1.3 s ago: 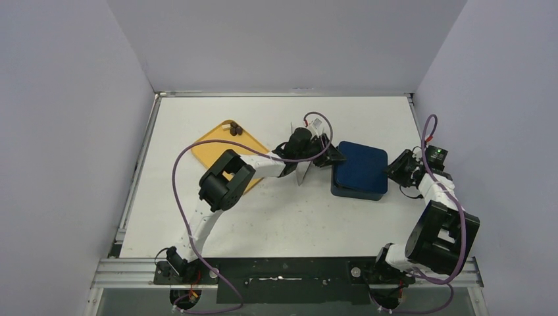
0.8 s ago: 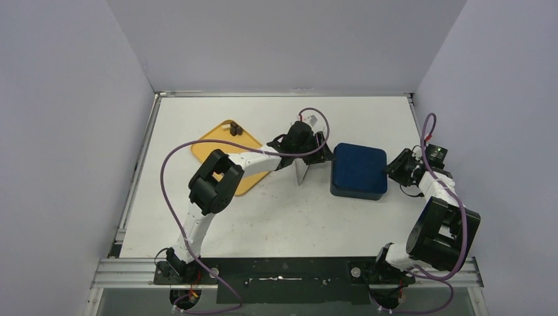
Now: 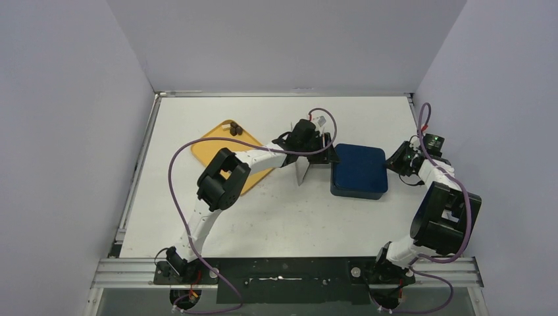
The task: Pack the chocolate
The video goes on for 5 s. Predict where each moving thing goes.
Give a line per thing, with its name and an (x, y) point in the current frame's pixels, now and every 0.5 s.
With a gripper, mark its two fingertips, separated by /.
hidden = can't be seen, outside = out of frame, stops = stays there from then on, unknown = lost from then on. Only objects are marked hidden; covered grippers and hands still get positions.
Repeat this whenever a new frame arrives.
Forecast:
robot's left gripper: (330, 162)/(338, 161) (333, 161)/(339, 161) (331, 163)/(339, 163) (332, 164)/(333, 164) (329, 165)/(334, 165) (325, 164)/(333, 164) (320, 183)/(325, 183) (318, 183)/(323, 183) (339, 143)/(343, 144) (336, 149)/(340, 149) (332, 150)/(337, 150)
robot's right gripper: (384, 163)/(386, 165) (383, 162)/(384, 162) (381, 162)/(382, 163) (381, 163)/(382, 163) (382, 164)/(385, 166) (385, 156)/(387, 158) (341, 180)/(341, 180) (341, 167)/(341, 167) (377, 139)/(377, 139) (379, 152)/(379, 152) (382, 137)/(382, 137)

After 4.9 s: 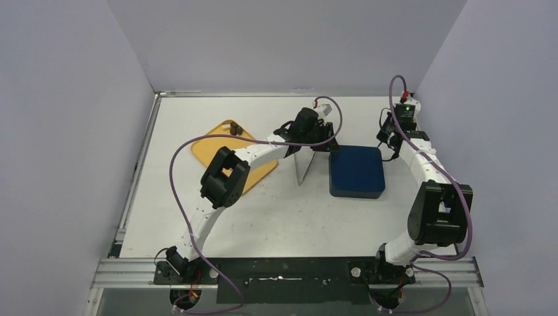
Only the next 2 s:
dark blue square tin with lid: (357, 171) (350, 178) (363, 190) (387, 209) (396, 216)
robot's left gripper: (333, 149)/(338, 149) (327, 155)/(333, 155) (333, 167)/(338, 166) (363, 196)/(369, 196) (308, 141)/(321, 139)
robot's right gripper: (383, 136)/(383, 136) (378, 155)/(378, 155) (396, 124)/(400, 126) (396, 130)/(402, 133) (375, 152)/(399, 163)

